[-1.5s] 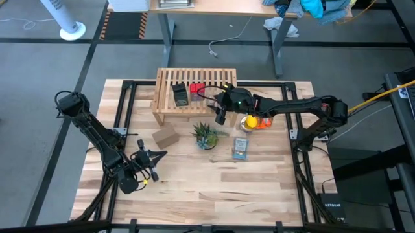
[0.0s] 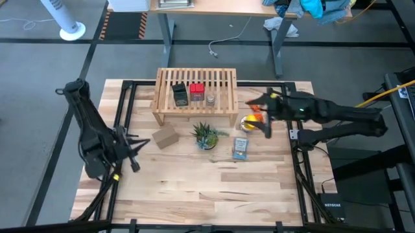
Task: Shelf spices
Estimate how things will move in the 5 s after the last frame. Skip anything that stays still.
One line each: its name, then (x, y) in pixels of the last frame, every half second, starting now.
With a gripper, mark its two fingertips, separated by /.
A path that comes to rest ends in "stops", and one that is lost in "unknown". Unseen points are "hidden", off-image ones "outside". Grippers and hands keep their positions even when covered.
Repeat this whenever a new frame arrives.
robot's left gripper: (151, 139)/(151, 140) (148, 131)/(148, 131) (151, 137)/(151, 137) (155, 157)/(155, 157) (165, 158)/(165, 158) (167, 155)/(167, 155) (167, 156)/(167, 156) (167, 156)/(167, 156) (168, 153)/(168, 153) (167, 154)/(167, 154) (160, 151)/(160, 151)
robot's right gripper: (242, 120)/(244, 103) (254, 131)/(256, 115) (253, 140)/(252, 124) (255, 144)/(252, 128) (257, 153)/(252, 136) (255, 156)/(250, 139) (256, 157)/(250, 141) (252, 154)/(249, 139) (251, 151)/(249, 137) stops

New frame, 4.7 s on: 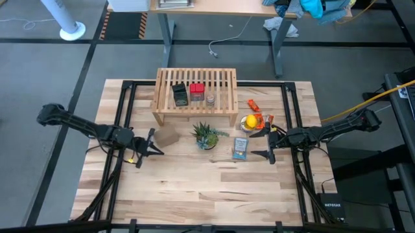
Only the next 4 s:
robot's left gripper: (165, 154)/(165, 154) (158, 149)/(158, 149) stops
robot's right gripper: (251, 152)/(249, 137) (256, 149)/(254, 134) (259, 147)/(257, 132) stops

